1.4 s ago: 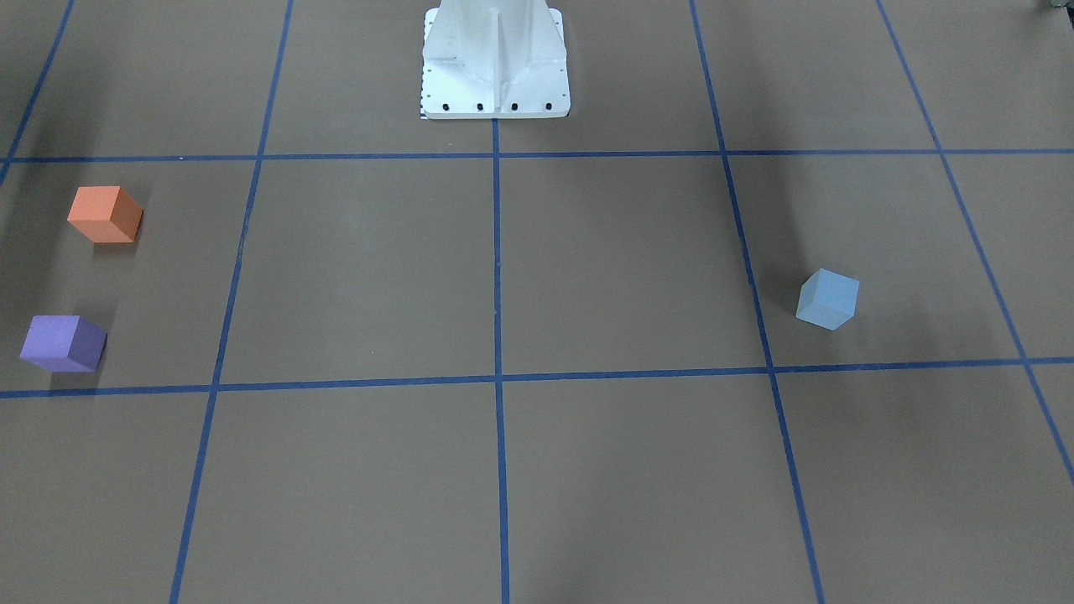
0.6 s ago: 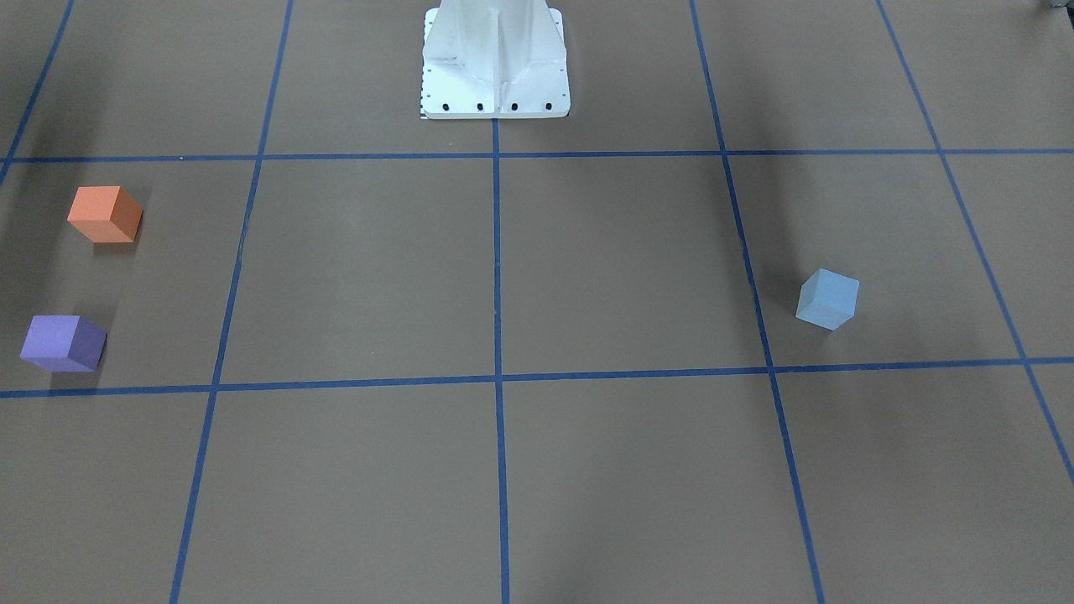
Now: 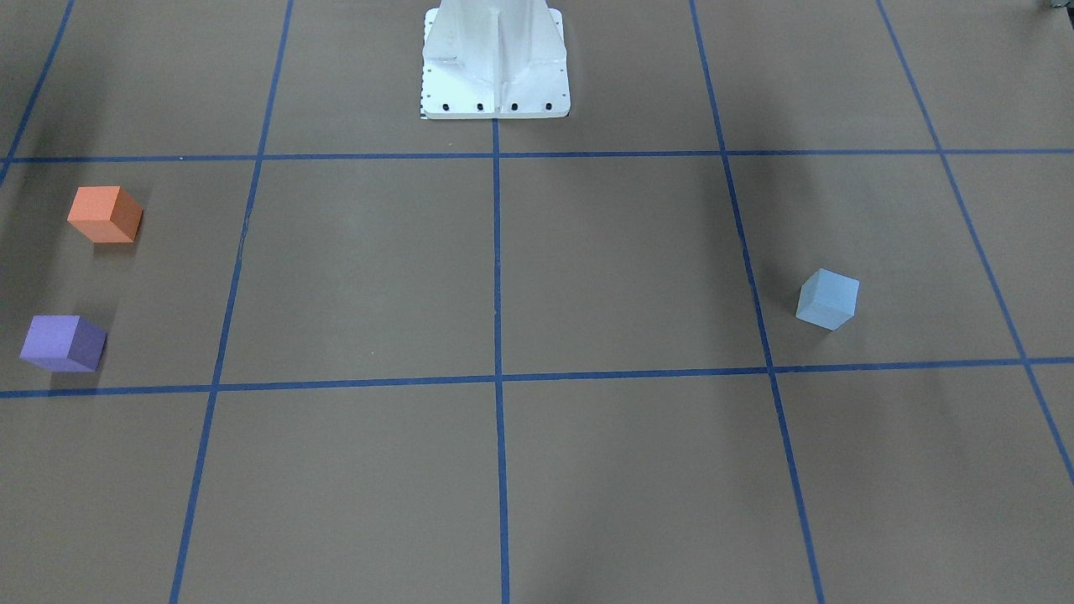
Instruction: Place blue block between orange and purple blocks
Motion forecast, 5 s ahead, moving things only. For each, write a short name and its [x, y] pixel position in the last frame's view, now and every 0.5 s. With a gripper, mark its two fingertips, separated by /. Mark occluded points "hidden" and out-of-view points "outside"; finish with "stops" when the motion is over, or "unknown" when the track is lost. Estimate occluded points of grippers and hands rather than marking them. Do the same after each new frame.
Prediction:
light blue block: [827, 299] [827, 299] [827, 299] [826, 299] [821, 299] [815, 300] [723, 295] [600, 287] [505, 282] [499, 280] [493, 279]
robot's left gripper: outside [1066, 235]/[1006, 207] [963, 264]/[904, 239] [890, 299]/[834, 275] [860, 300]/[806, 278] [836, 300]/[798, 288] [763, 307]/[731, 300] [599, 285]/[566, 284] [516, 270]/[481, 269] [533, 271]/[474, 266] [715, 286]/[648, 274]

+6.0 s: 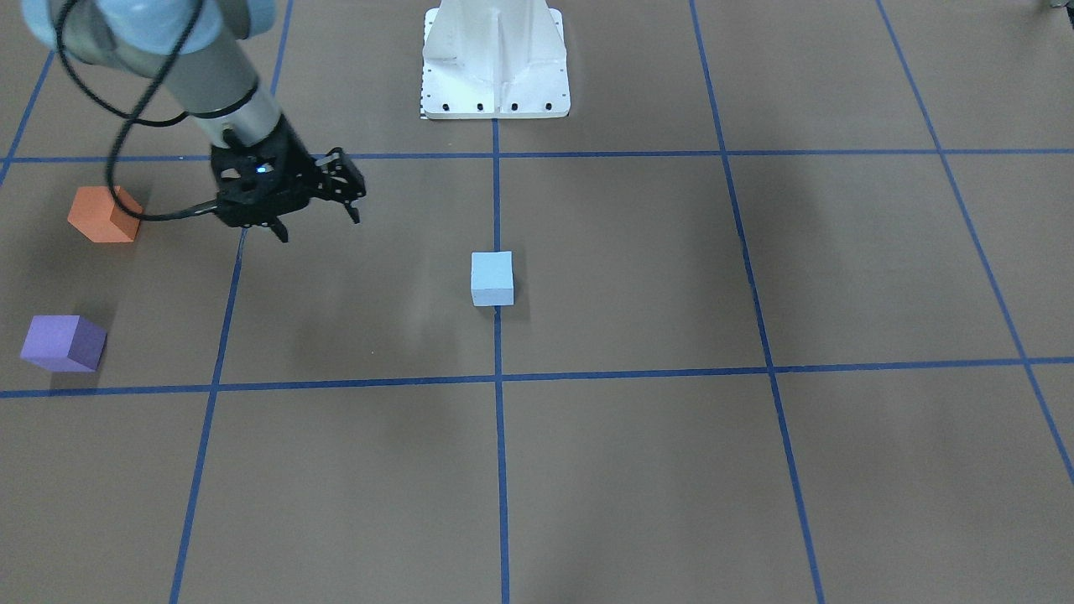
light blue block: [492, 279] [492, 279] [492, 279] [491, 279] [490, 280] [456, 279] [378, 274] [222, 261] [129, 266] [63, 274] [71, 280]
robot's right gripper: [350, 222]/[285, 240] [487, 222]/[426, 234] [526, 256]/[469, 267] [522, 267]/[465, 277] [515, 273]/[465, 278] [501, 275]/[468, 279] [402, 267]/[365, 272] [252, 249]/[211, 255] [121, 249]/[81, 253] [84, 269]/[48, 271] [91, 277]/[57, 277]

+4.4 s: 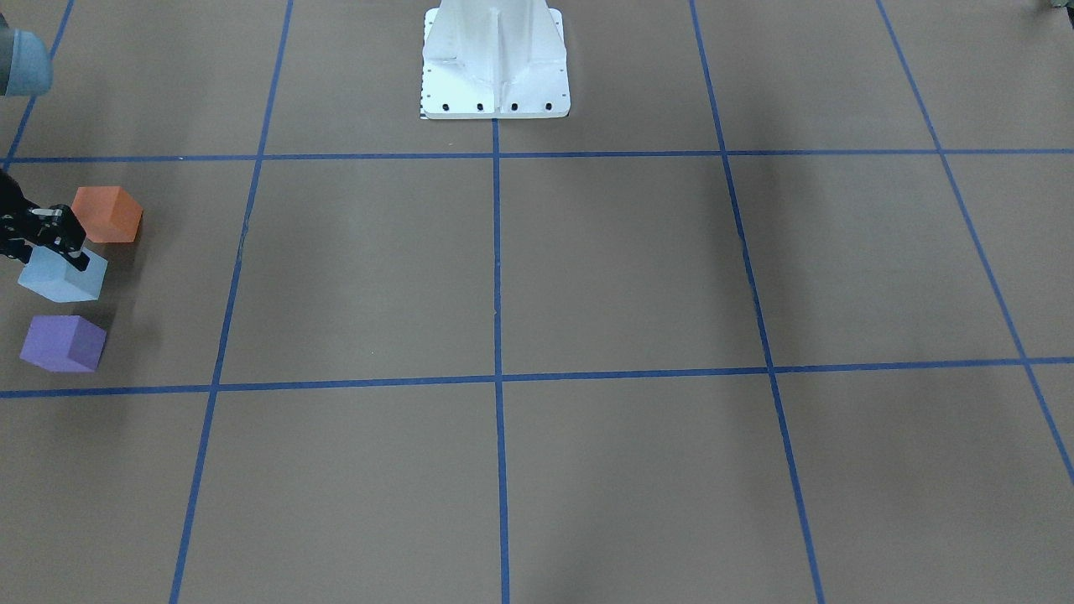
robot's right gripper: [84, 266]/[48, 269] [90, 276]/[55, 277] [101, 274]/[47, 274] [94, 258]/[30, 262] outside outside stops

